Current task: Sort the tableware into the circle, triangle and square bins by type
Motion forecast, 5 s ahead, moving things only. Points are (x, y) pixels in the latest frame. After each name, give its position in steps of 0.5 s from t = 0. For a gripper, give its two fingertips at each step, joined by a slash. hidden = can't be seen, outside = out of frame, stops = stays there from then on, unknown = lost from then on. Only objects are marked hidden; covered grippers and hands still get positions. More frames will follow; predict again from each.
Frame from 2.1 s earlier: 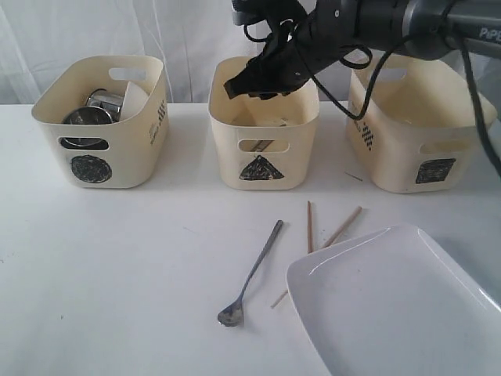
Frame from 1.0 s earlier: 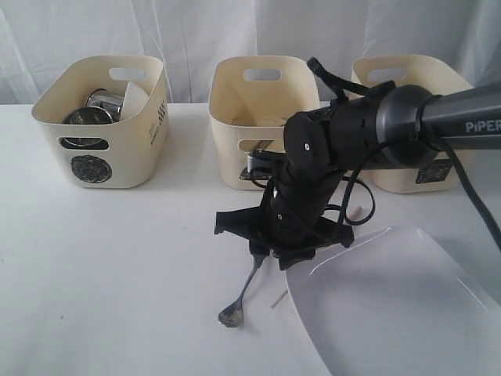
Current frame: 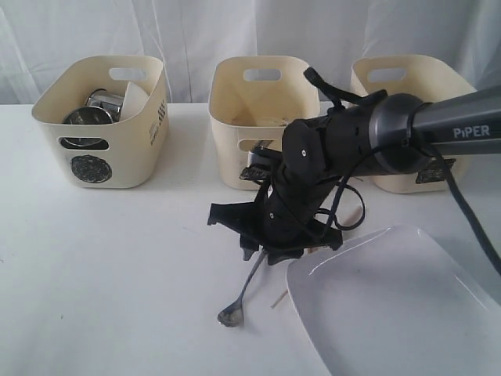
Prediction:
metal spoon: (250, 275) (250, 275) (250, 275) (250, 275) (250, 275) (250, 275) (251, 276) (254, 280) (219, 256) (185, 232) (173, 234)
wooden chopstick: (310, 254) (310, 254) (310, 254) (310, 254) (310, 254) (310, 254) (311, 254) (318, 253) (283, 238) (249, 223) (268, 240)
wooden chopstick: (316, 257) (316, 257) (316, 257) (316, 257) (316, 257) (316, 257) (318, 260) (324, 273) stops
robot's right gripper: (244, 254)/(269, 259) (240, 247)/(258, 233) (252, 251)/(258, 225) (251, 277)/(243, 249) (259, 279)/(248, 252) (262, 283)/(250, 257) (257, 288)/(245, 262) (254, 287)/(252, 283) (206, 244)/(206, 240) (176, 235)/(177, 231) (165, 237)/(166, 233)

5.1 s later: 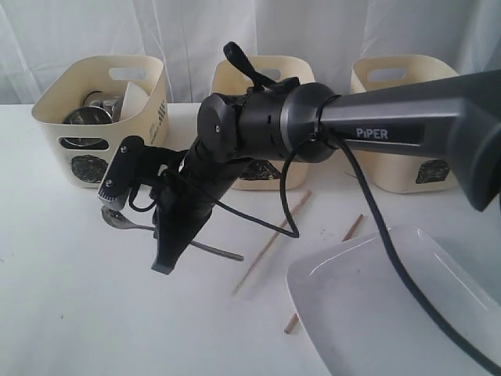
metal spoon: (171, 234) (148, 173) (169, 91) (240, 50) (269, 63) (264, 93) (260, 128) (259, 144) (259, 144) hidden (259, 144)
robot's right gripper: (160, 238)/(162, 234) (126, 209)/(128, 205) (143, 47)/(147, 44) (227, 36)/(230, 34) (256, 49)/(259, 47) (257, 59)/(261, 57) (252, 57)/(269, 51) (257, 100)/(274, 92) (264, 165)/(279, 154) (273, 239)/(277, 218) (276, 240)/(273, 218)

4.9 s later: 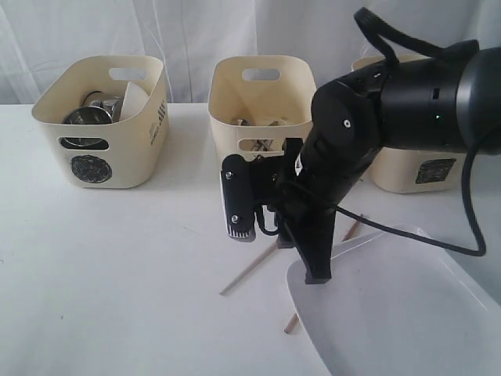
wooden chopstick: (273, 248) (273, 248) (273, 248) (273, 248) (280, 252) (260, 242) (256, 191) (276, 121) (293, 62) (300, 46) (288, 36)
wooden chopstick: (324, 273) (324, 273) (324, 273) (324, 273) (324, 273) (311, 257) (303, 246) stops
robot's right gripper: (285, 248)/(281, 226) (266, 255)/(259, 235) (264, 265)/(255, 247) (262, 270)/(254, 252) (261, 276)/(253, 258) (245, 263)/(243, 260) (163, 183)/(164, 178) (209, 116)/(212, 112) outside outside outside

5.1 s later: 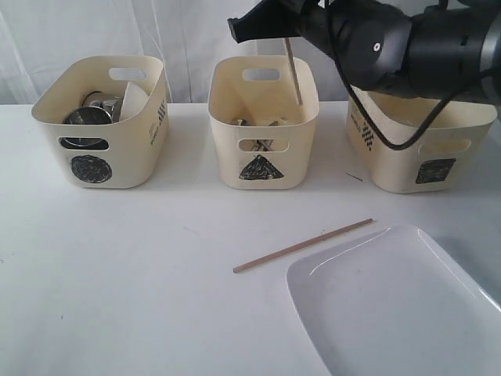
wooden chopstick: (285, 34) (269, 51) (269, 59) (273, 56) (268, 78) (255, 109) (256, 137) stops
robot's right gripper: outside (252, 12)/(256, 10) (254, 13)/(258, 11) (260, 10)/(264, 9) (256, 26)/(260, 25) (246, 37)/(267, 30) (251, 30)/(274, 21) (268, 114)/(288, 100) (272, 187)/(287, 169) (260, 202)/(274, 182) (290, 222)/(292, 197)

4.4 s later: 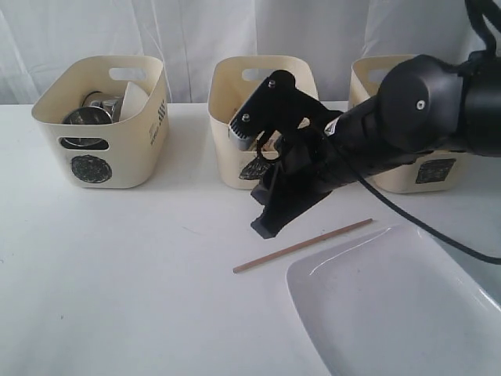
robot's right gripper: (257, 200)/(272, 180) (289, 220)/(293, 194) (278, 222)/(278, 198) (271, 248)/(270, 226) (270, 269)/(269, 247) (268, 271)/(267, 249) (267, 274)/(266, 256) (265, 276)/(264, 258) (259, 267)/(259, 249) (254, 257)/(254, 239) (257, 269)/(256, 251)

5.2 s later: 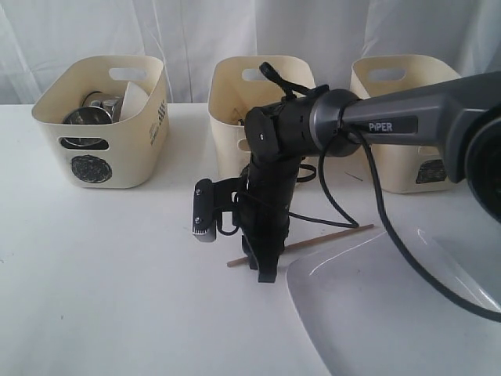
wooden chopstick: (301, 245) (292, 255) (261, 187) (238, 112) (270, 77) (302, 42) (286, 60) (272, 103) (258, 141) stops
white square plate: (404, 311) (400, 318) (395, 321) stops
robot's right gripper: (257, 269)/(256, 252) (245, 255)/(246, 251) (214, 169)/(215, 165) (197, 74)/(200, 70) outside outside (284, 13)/(288, 13) (269, 37)/(293, 35) (273, 13)/(307, 11) (344, 86)/(381, 92) (392, 220)/(427, 235)

